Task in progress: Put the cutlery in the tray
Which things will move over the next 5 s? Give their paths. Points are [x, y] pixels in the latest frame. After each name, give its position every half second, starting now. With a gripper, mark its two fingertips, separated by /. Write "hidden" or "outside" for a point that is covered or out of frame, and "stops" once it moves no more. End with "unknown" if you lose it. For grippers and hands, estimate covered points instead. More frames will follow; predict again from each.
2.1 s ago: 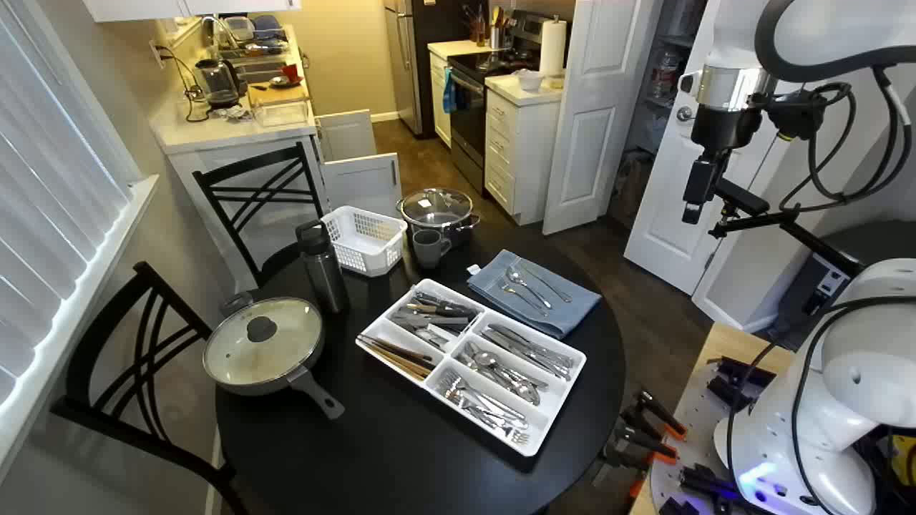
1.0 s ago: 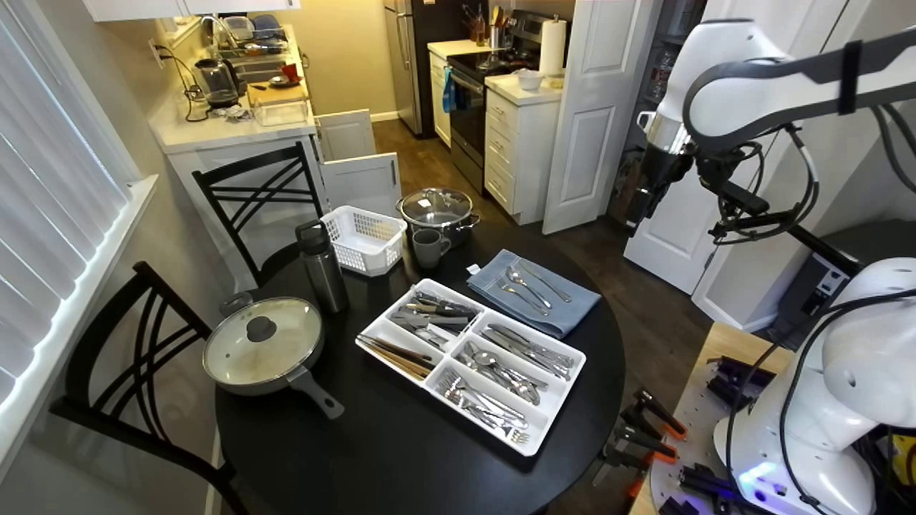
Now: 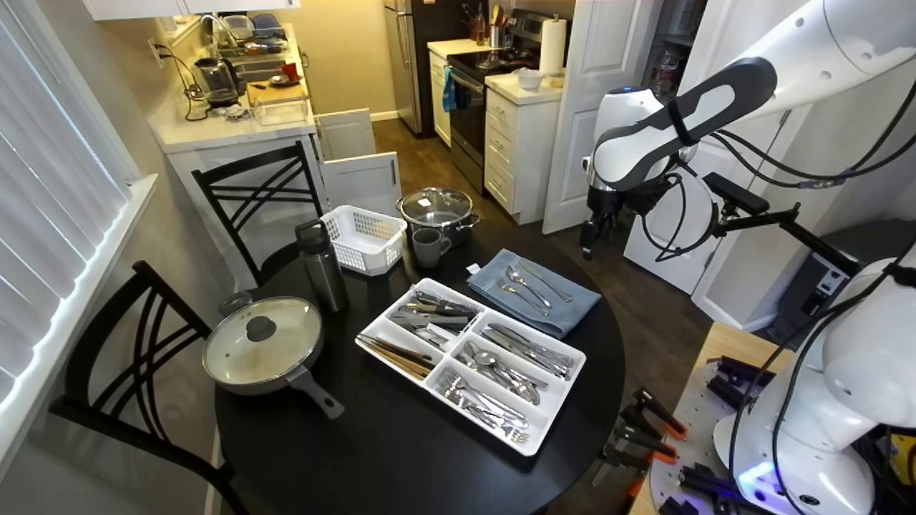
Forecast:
gripper: [605, 242]/[589, 259] [600, 245]/[581, 262] [580, 286]/[559, 303] [555, 292]/[536, 308] [533, 282]/[515, 296] [529, 285]/[512, 298] [523, 286]/[507, 298] stops

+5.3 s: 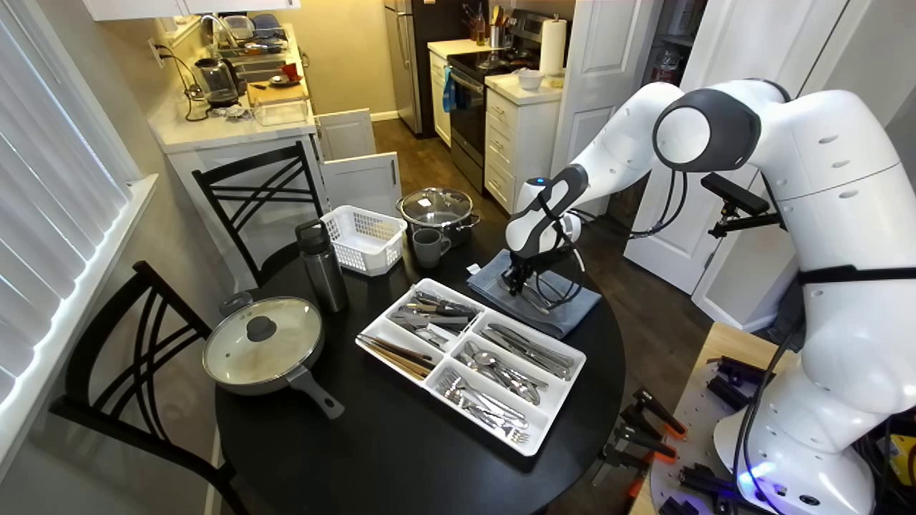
silver fork: [525, 298] [525, 298] [525, 298] [525, 298] [525, 298] [525, 298] [525, 298] [524, 293] [523, 284] [520, 280] [497, 310]
gripper: [519, 291]/[513, 294] [520, 285]/[514, 289] [521, 277]/[520, 277] [526, 285]/[521, 288] [534, 287]/[521, 295] [529, 289]/[520, 294] [525, 290]/[516, 295] [520, 294]/[519, 295] [517, 286]/[516, 287] [508, 274]/[507, 275] [488, 309]/[487, 310]

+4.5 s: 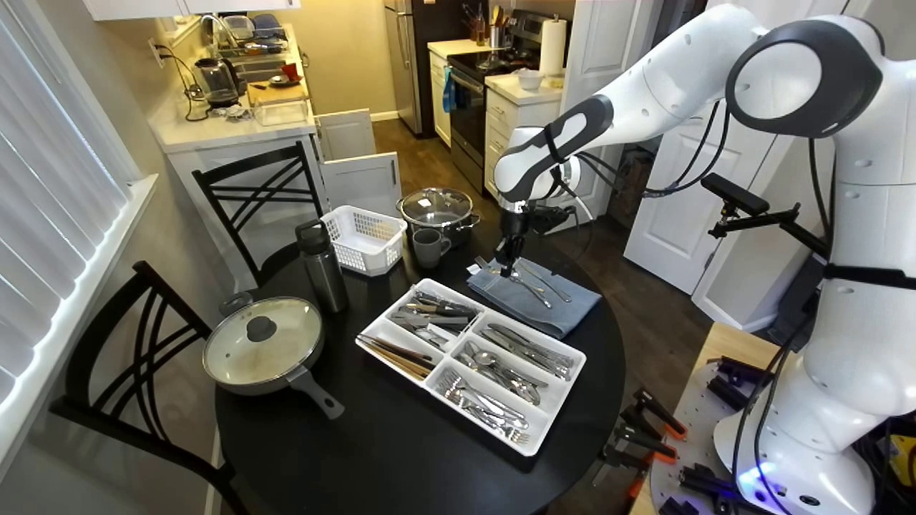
silver fork: [520, 280] [497, 314] [494, 365] [502, 394] [502, 402] [497, 407] stops
gripper: [507, 275]/[506, 276] [488, 311]/[487, 312] [484, 362]/[483, 363] [492, 388]/[491, 390] [495, 397]/[494, 399] [490, 391]/[485, 399] [495, 348]/[480, 365] [523, 290]/[505, 310] [545, 260]/[524, 275] [548, 265]/[527, 277] [546, 277]/[528, 289]

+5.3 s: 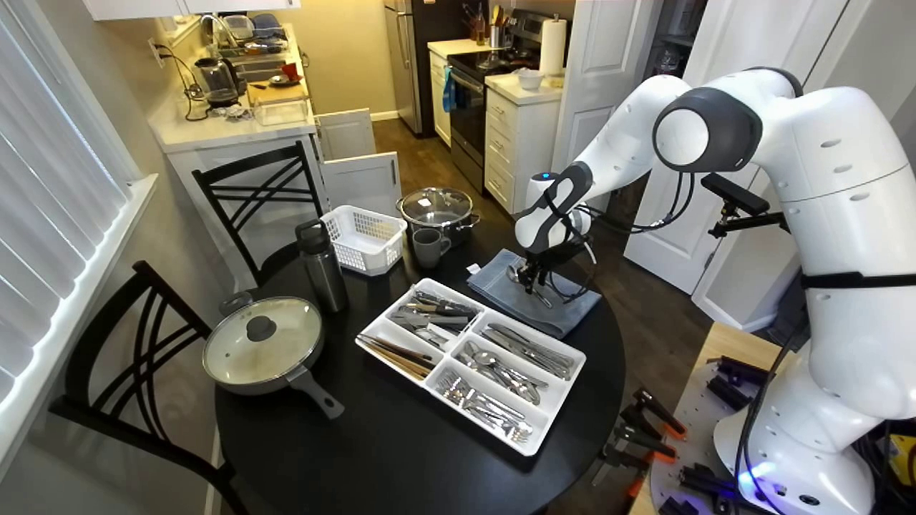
silver spoon: [527, 286] [527, 286] [523, 283] [512, 281] [504, 314] [508, 345] [512, 363] [512, 373] stops
gripper: [542, 284]/[530, 292] [535, 290]/[532, 292] [532, 287]/[530, 289] [517, 283]/[514, 285] [509, 316]/[507, 318] [515, 345]/[513, 348] [519, 357]/[517, 362] [518, 338]/[509, 354] [535, 279]/[518, 297] [560, 262]/[540, 275] [554, 274]/[535, 286]

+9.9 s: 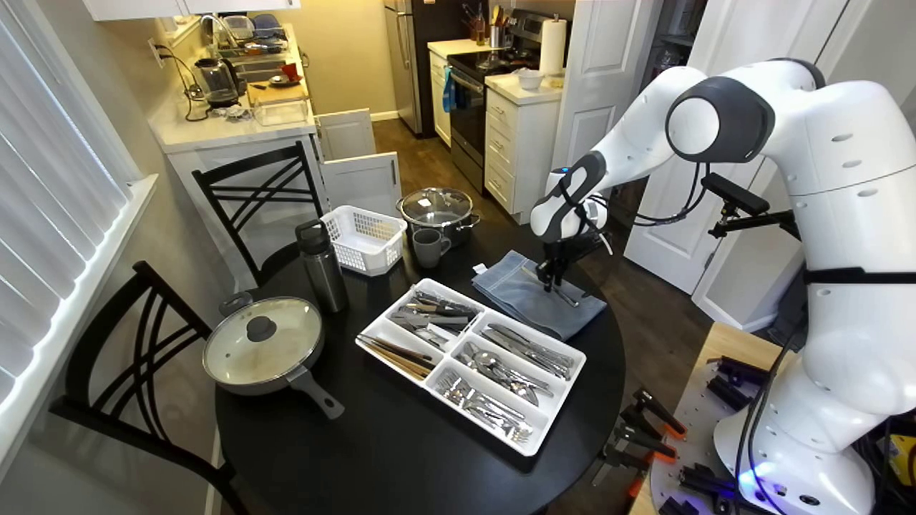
gripper: [558, 285]/[548, 291] [569, 282]/[551, 293] [575, 291]/[561, 301] [571, 294]/[566, 297] [567, 295]/[567, 295] [571, 293]/[565, 298] [573, 296]/[565, 300] [569, 296]/[568, 297] [568, 293]/[567, 293] stops

